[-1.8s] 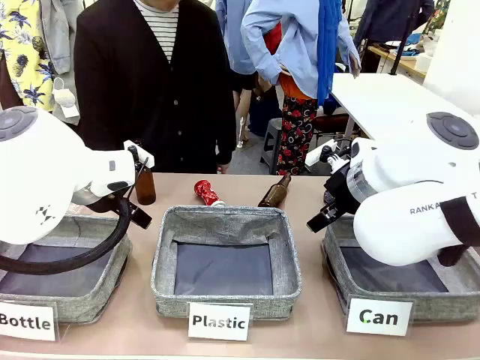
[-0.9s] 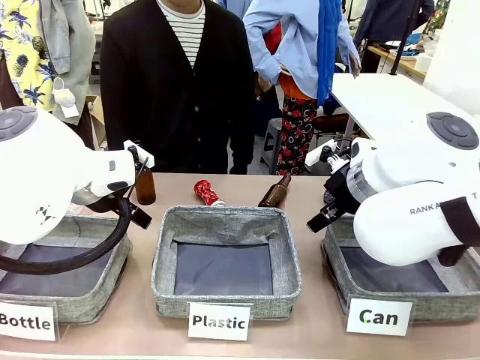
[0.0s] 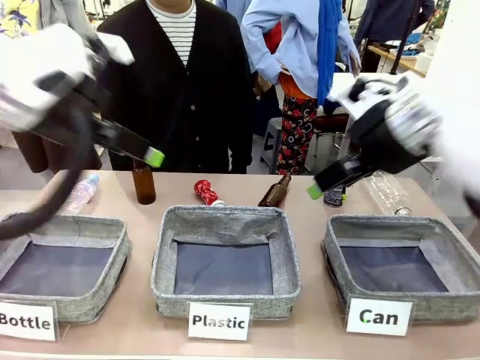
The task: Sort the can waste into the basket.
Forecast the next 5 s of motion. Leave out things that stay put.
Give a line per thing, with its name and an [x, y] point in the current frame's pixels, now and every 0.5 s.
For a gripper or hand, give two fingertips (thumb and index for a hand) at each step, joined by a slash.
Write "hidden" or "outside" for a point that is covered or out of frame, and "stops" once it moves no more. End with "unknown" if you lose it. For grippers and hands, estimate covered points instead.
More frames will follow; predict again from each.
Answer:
large clear plastic bottle: [385, 189] [385, 189] [385, 189] [385, 190] [394, 164] [363, 109] [297, 155] [265, 229] [264, 256] [268, 258] [268, 258]
hand on the right: outside [310, 153]/[316, 151] [360, 144]/[365, 144] [367, 172]/[393, 169] [372, 165]/[405, 153] [337, 119]/[375, 101] [275, 159]/[318, 160] [243, 217]/[292, 231] [247, 189]/[290, 196] [277, 129]/[298, 129] [294, 146]/[305, 148]
robot's left gripper: [159, 163]/[128, 150] outside outside outside outside [51, 167]/[40, 181] [79, 168]/[62, 179] [135, 156]/[110, 172] [11, 169]/[11, 192] [15, 168]/[11, 191] [135, 158]/[107, 172]
robot's right gripper: [340, 185]/[308, 194] [456, 162]/[453, 135] outside outside stops

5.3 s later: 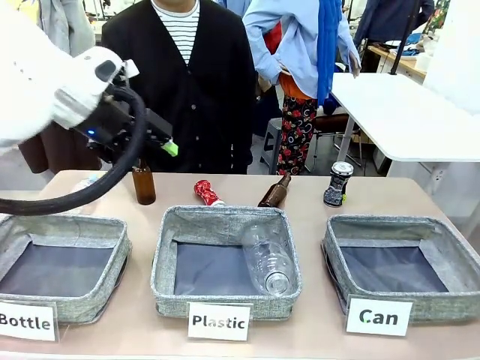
small water bottle with pink label and blue cap: [79, 196] [79, 196] [79, 196] [79, 196] [79, 196] [79, 188] [86, 159] [140, 175] [178, 205] [193, 249] [202, 271]
hand on the left: outside outside outside outside [84, 168]/[61, 175] [96, 190]/[64, 192] [102, 162]/[72, 169] [158, 176]/[126, 191] [196, 201]/[163, 222] [200, 201]/[173, 221] [194, 164]/[176, 180]
robot's left gripper: [173, 152]/[139, 164] [179, 155]/[144, 166] [183, 172]/[142, 182] [206, 172]/[164, 178] [149, 201]/[102, 197] outside outside outside outside outside outside

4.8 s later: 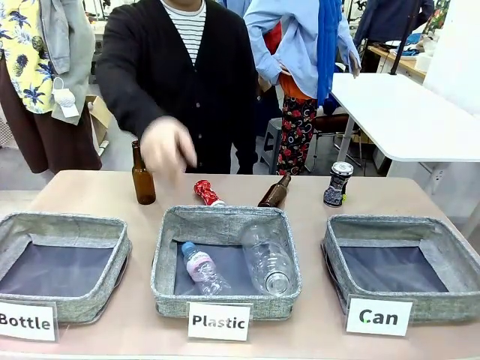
brown glass bottle: [275, 193] [275, 193] [275, 193] [275, 193] [275, 193] [275, 193] [275, 193] [275, 193] [275, 193] [216, 140] [167, 107]
hand on the left: [194, 164]/[176, 180] outside outside outside outside outside outside outside outside [173, 124]/[169, 137] [163, 103]/[156, 123]
hand on the right: outside outside outside outside outside [239, 169]/[245, 174] [243, 143]/[247, 150] [258, 188]/[276, 195] [262, 200]/[284, 208] [213, 134]/[221, 151] [169, 97]/[165, 119]
robot's left gripper: outside outside [47, 157]/[1, 184] [179, 205]/[132, 213] [179, 206]/[133, 212] [206, 167]/[165, 166] [225, 157]/[188, 160] [87, 147]/[68, 159] [15, 159]/[10, 174] [105, 142]/[87, 157] [114, 122]/[93, 139]

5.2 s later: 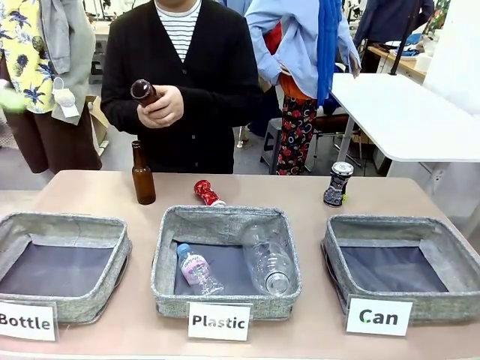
brown glass bottle: [150, 97] [63, 94] [70, 165] [77, 237] [85, 264] [88, 264] stops
hand on the left: [159, 93]/[149, 116] [82, 84]/[51, 106] [83, 156]/[49, 176] [85, 228]/[47, 246] [83, 208]/[61, 220] [136, 148]/[128, 155] outside outside outside [141, 145]/[134, 153] [141, 107]/[133, 113]
hand on the right: [152, 88]/[145, 110] [193, 124]/[196, 136] outside outside outside outside outside outside outside outside outside
robot's left gripper: [32, 110]/[19, 133] outside outside outside outside outside [122, 136]/[78, 145] [208, 160]/[164, 156] [214, 160]/[170, 157] [236, 158]/[196, 159] [196, 172]/[158, 167]

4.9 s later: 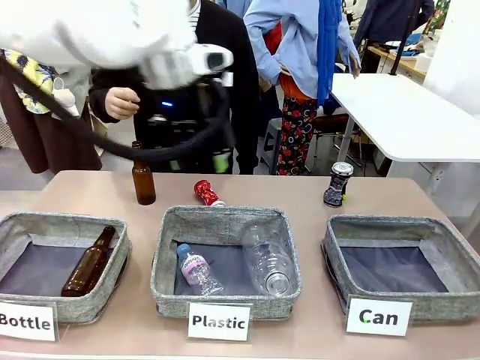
brown glass bottle: [143, 175] [143, 175] [143, 175] [134, 169] [41, 171] [37, 219] [34, 266] [38, 265] stops
hand on the left: [139, 100]/[137, 107] [148, 134]/[132, 139] [155, 166]/[149, 172] [149, 168]/[133, 174] [61, 171]/[31, 180] [54, 204]/[27, 215] [47, 236]/[23, 249] [117, 126]/[114, 135] [163, 155]/[163, 160] outside outside
robot's left gripper: [223, 169]/[184, 166] [61, 152]/[24, 152] outside outside outside outside outside outside outside [150, 110]/[111, 129] [206, 163]/[169, 169]

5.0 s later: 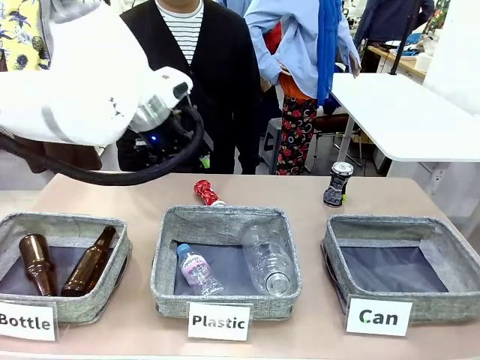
robot's left gripper: [206, 163]/[169, 169] [212, 166]/[176, 171] [220, 169]/[187, 179] [241, 172]/[211, 186] [238, 179]/[210, 192] [237, 184]/[210, 196] [230, 190]/[201, 199] [227, 189]/[200, 198] [220, 198]/[194, 206] [214, 205]/[198, 209] [210, 205]/[207, 206]

